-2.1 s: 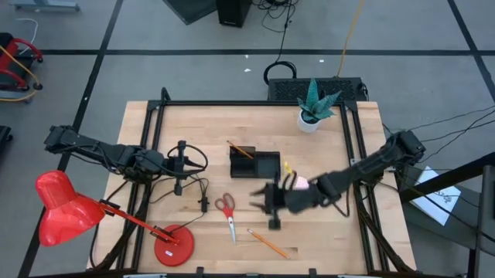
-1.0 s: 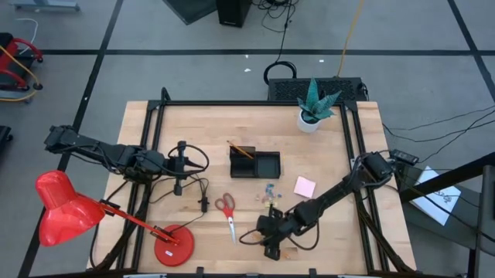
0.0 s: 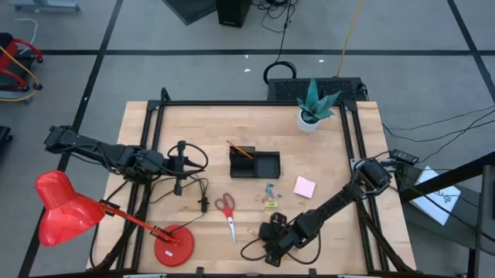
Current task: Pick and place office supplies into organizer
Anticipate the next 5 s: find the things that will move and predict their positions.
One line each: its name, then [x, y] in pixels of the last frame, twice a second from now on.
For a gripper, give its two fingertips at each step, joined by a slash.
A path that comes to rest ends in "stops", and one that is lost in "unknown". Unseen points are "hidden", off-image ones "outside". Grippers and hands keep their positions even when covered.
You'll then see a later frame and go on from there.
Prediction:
orange pencil: [268, 244] [268, 240] [273, 230] [279, 220] [280, 218] [277, 218] [275, 218] [275, 217] [277, 216] [281, 213] [282, 212]
robot's right gripper: [273, 238]/[275, 230] [275, 231]/[277, 222] [276, 221]/[278, 215] [269, 221]/[270, 215] [275, 219]/[277, 213] [277, 221]/[280, 216] [281, 223]/[284, 218] [284, 224]/[287, 219] [284, 219]/[284, 218] [269, 212]/[269, 212] [277, 220]/[277, 219]

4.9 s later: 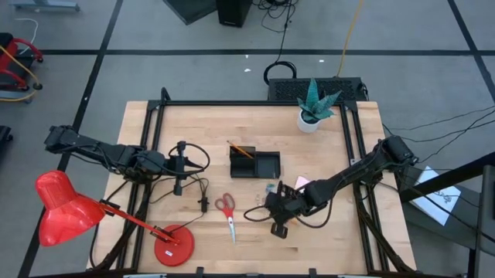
robot's right gripper: [270, 217]/[270, 217] [286, 222]/[289, 216] [294, 219]/[297, 214] [287, 219]/[290, 213] [299, 219]/[299, 219] [313, 230]/[314, 230] [310, 234]/[312, 228] [296, 220]/[298, 212] [288, 219]/[289, 211] [278, 212]/[277, 204] [283, 211]/[282, 205]

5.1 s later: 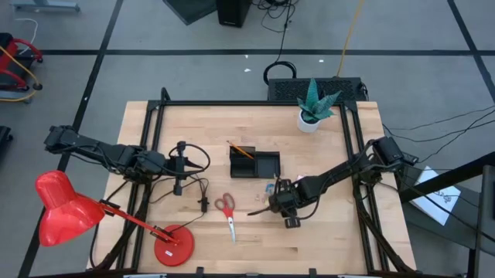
orange pencil: [286, 208] [286, 208] [284, 207] [272, 194] [251, 167] [243, 148] stops
robot's right gripper: [285, 211]/[283, 205] [288, 209]/[288, 207] [281, 212]/[281, 212] [260, 203]/[260, 202] [239, 165]/[239, 164] [232, 144]/[232, 144] [238, 143]/[238, 142] [236, 150]/[236, 149] [239, 148]/[239, 148] [238, 141]/[238, 141] [238, 148]/[238, 147]

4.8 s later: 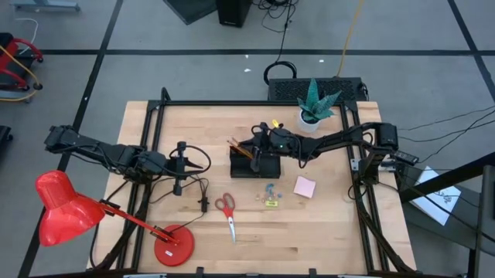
robot's right gripper: [238, 144]/[239, 144] [235, 151]/[235, 151] [234, 156]/[235, 151] [239, 153]/[241, 144] [257, 184]/[257, 184] [261, 197]/[261, 196] [255, 182]/[255, 181] [259, 172]/[259, 171] [283, 174]/[285, 166] [298, 188]/[303, 171] [302, 198]/[307, 181]

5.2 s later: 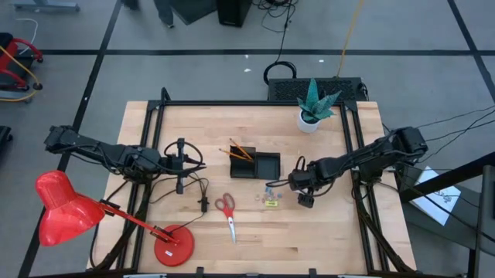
pink sticky note pad: [305, 187] [305, 187] [305, 187] [305, 187] [305, 187] [301, 198] [297, 200] [295, 200] [293, 192] [286, 174] [273, 162]
robot's right gripper: [303, 198]/[308, 181] [299, 197]/[305, 181] [304, 192]/[308, 176] [304, 194]/[309, 179] [306, 197]/[311, 182] [302, 204]/[306, 189] [305, 203]/[309, 185] [303, 201]/[304, 192] [301, 197]/[301, 196] [286, 174]/[286, 174] [271, 165]/[271, 165]

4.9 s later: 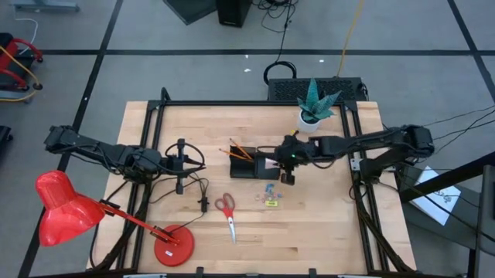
pink sticky note pad: [275, 161] [269, 165] [268, 169] stops
robot's right gripper: [274, 164]/[274, 163] [269, 169]/[269, 169] [267, 170]/[269, 162] [262, 168]/[263, 161] [266, 167]/[266, 166] [268, 170]/[268, 170] [266, 168]/[267, 165] [264, 186]/[264, 176] [271, 207]/[270, 197] [271, 211]/[271, 199] [274, 209]/[274, 199]

